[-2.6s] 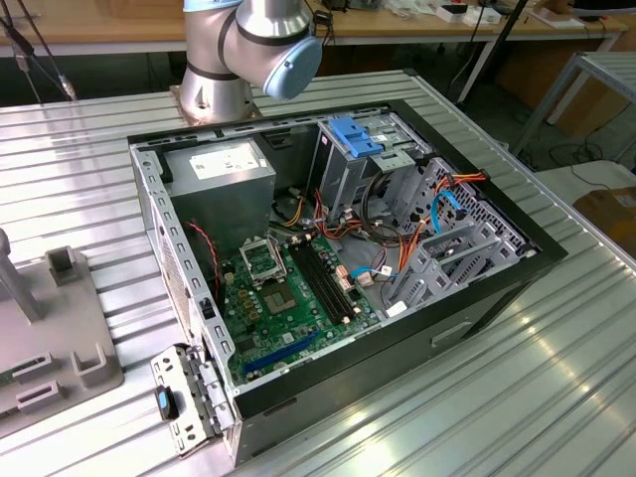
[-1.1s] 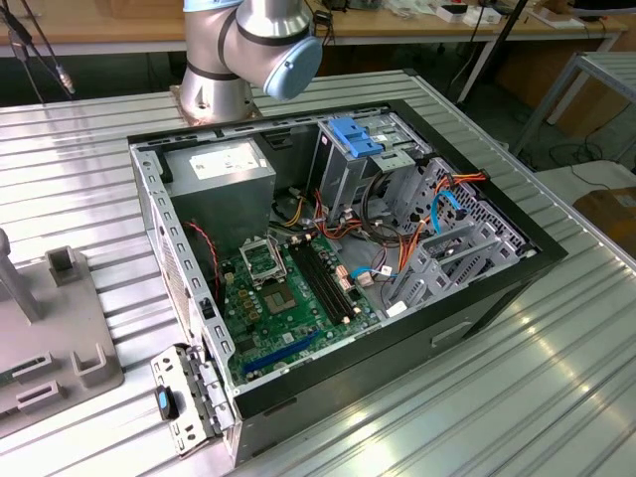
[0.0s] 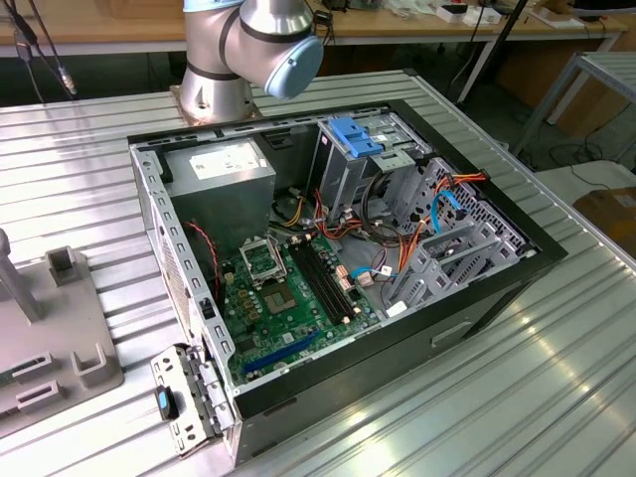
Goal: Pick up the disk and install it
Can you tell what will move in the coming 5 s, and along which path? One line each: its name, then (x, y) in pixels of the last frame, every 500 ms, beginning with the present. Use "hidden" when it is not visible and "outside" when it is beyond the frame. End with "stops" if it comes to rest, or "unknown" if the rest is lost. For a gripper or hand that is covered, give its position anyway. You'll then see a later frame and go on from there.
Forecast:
hard drive in blue caddy: hidden hidden hidden hidden hidden (18, 70) (23, 68) (31, 66) (40, 65) (48, 64) (55, 64)

